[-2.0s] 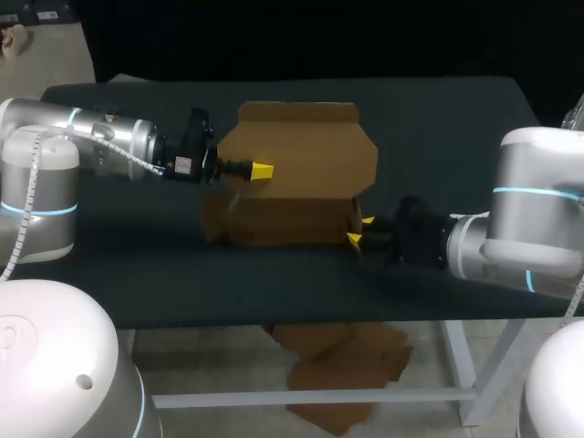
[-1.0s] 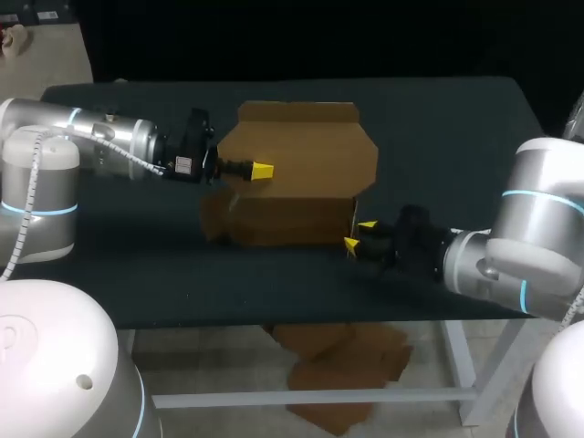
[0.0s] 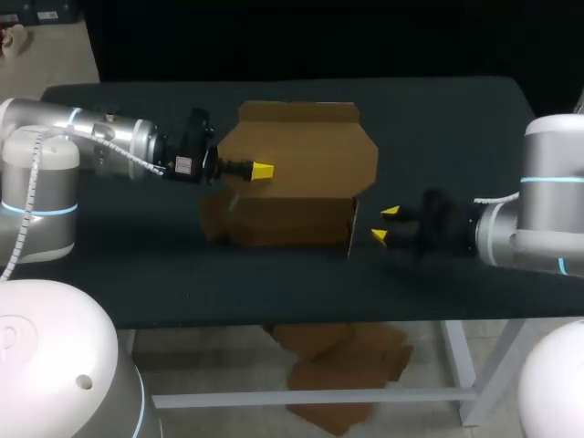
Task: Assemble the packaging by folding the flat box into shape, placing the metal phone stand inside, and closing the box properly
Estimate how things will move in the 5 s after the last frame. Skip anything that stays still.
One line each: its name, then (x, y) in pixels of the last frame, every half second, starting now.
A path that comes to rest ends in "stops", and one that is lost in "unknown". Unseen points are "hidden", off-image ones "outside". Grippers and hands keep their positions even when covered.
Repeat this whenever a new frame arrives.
robot's right gripper: (385, 224) (375, 220) (365, 222) (361, 224) (356, 220) (356, 221) (353, 218) (350, 218) (350, 219) (347, 214) (347, 215)

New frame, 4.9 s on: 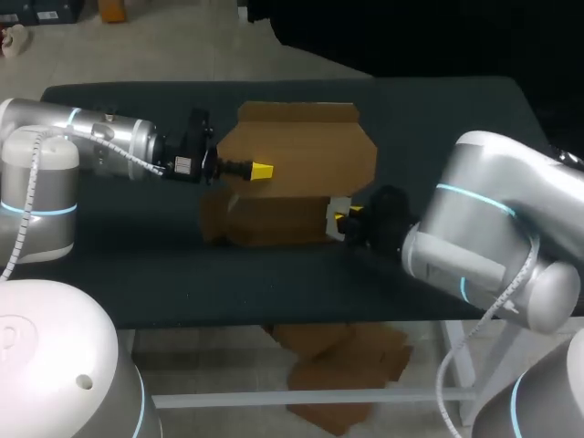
brown cardboard box: (292, 174) (291, 174) (291, 174) (293, 178) (296, 192) (304, 196) (316, 195) (327, 190) (333, 179) (339, 167) (343, 151)
robot's left gripper: (264, 170) (264, 170) (263, 170) (265, 168) (262, 172) (249, 177) (232, 177) (217, 180) (211, 178) (211, 176) (200, 170)
robot's right gripper: (348, 216) (348, 211) (350, 211) (351, 210) (358, 205) (359, 204) (366, 198) (362, 192) (361, 186) (364, 184) (370, 182)

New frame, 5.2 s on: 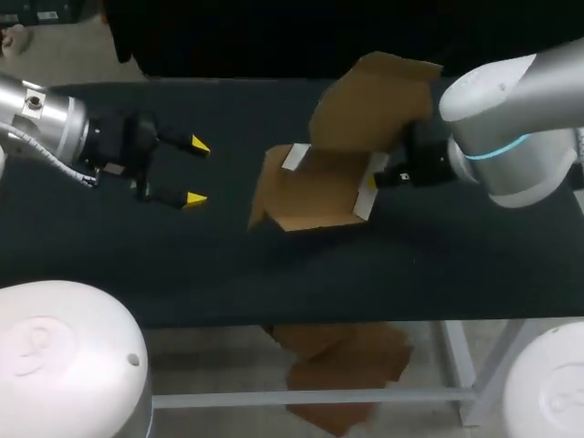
brown cardboard box: (345, 144) (328, 146) (318, 150) (312, 172) (311, 183) (310, 189) (314, 195) (312, 196) (310, 198) stops
robot's right gripper: (376, 183) (379, 190) (379, 196) (377, 209) (377, 216) (376, 220) (380, 225) (376, 225) stops

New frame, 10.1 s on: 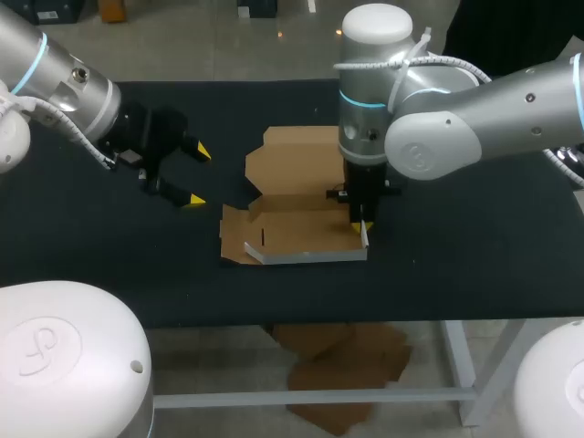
robot's left gripper: (198, 178) (197, 175) (184, 183) (181, 184) (177, 192) (194, 207) (206, 219) (215, 229) (224, 231) (233, 223) (245, 217)

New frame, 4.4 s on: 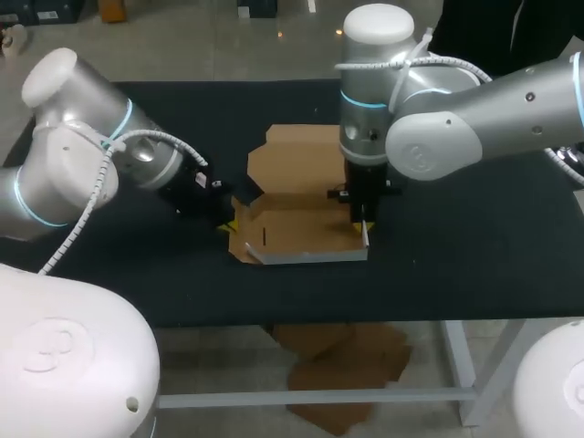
robot's left gripper: (231, 224) (243, 218) (255, 213) (248, 212) (197, 215) (188, 225) (198, 233) (214, 240) (228, 237) (238, 228) (244, 226)

